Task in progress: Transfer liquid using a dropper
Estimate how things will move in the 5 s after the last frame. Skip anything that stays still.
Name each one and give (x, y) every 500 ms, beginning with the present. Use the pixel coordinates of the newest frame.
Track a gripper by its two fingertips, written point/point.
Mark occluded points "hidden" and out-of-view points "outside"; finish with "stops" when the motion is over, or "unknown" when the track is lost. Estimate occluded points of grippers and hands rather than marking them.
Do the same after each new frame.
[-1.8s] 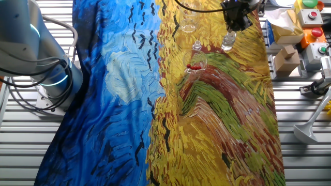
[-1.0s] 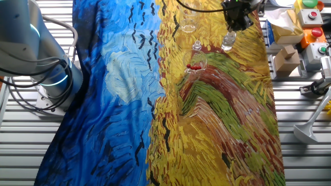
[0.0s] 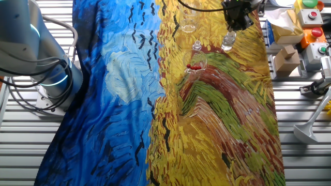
glass dropper with red bulb: (230, 35) (230, 35) (230, 35) (230, 37) (230, 38) (230, 38) (229, 37) (229, 37) (229, 36) (231, 32) (231, 28)
gripper: (229, 30)/(229, 31) (229, 30)/(229, 31) (229, 31)/(229, 31) (228, 29)/(230, 32) (226, 27)/(232, 34) (225, 28)/(231, 36) (225, 30)/(230, 35) (226, 31)/(229, 34) (228, 31)/(229, 32) (230, 26)/(231, 27) (231, 21)/(232, 23)

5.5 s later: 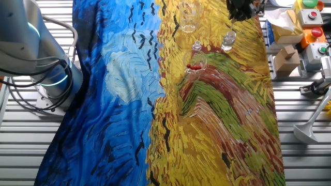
glass dropper with red bulb: (232, 25) (230, 27) (230, 27) (230, 27) (230, 27) (230, 27) (231, 26) (230, 25) (228, 25) (223, 24) (221, 24)
gripper: (231, 20)/(232, 22) (228, 21)/(229, 22) (228, 21)/(229, 22) (228, 22)/(229, 23) (228, 21)/(229, 22) (228, 21)/(229, 22) (230, 20)/(232, 22) (231, 19)/(233, 20) (221, 19)/(223, 21) stops

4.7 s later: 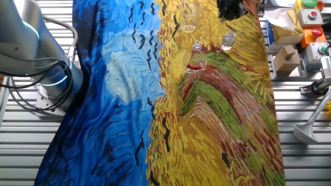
glass dropper with red bulb: (221, 24) (220, 24) (211, 11) (207, 8) (205, 7) (200, 4) (197, 4) (193, 3) (191, 3) (190, 4) (189, 5)
gripper: (220, 19)/(221, 21) (219, 18)/(221, 20) (206, 3)/(208, 4) (206, 2)/(207, 3) (205, 1)/(206, 2) outside outside outside outside outside outside

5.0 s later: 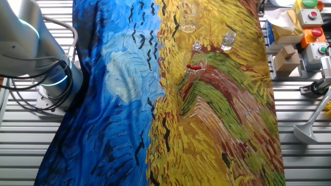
glass dropper with red bulb: (189, 5) (188, 8) (187, 12) (187, 13) (187, 14) (188, 14) (188, 15) (188, 15) (188, 16) (188, 18) (188, 19)
gripper: outside (188, 3)/(189, 4) (186, 6)/(187, 7) (186, 6)/(187, 7) (187, 8)/(188, 9) (187, 9)/(188, 10) stops

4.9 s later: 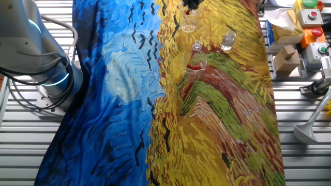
gripper: (186, 8)/(189, 11) (188, 7)/(191, 11) (190, 10)/(194, 13) (189, 12)/(192, 15) (188, 13)/(191, 16) (187, 13)/(190, 16) (188, 14)/(189, 16) (189, 13)/(190, 13) (190, 11)/(191, 11) stops

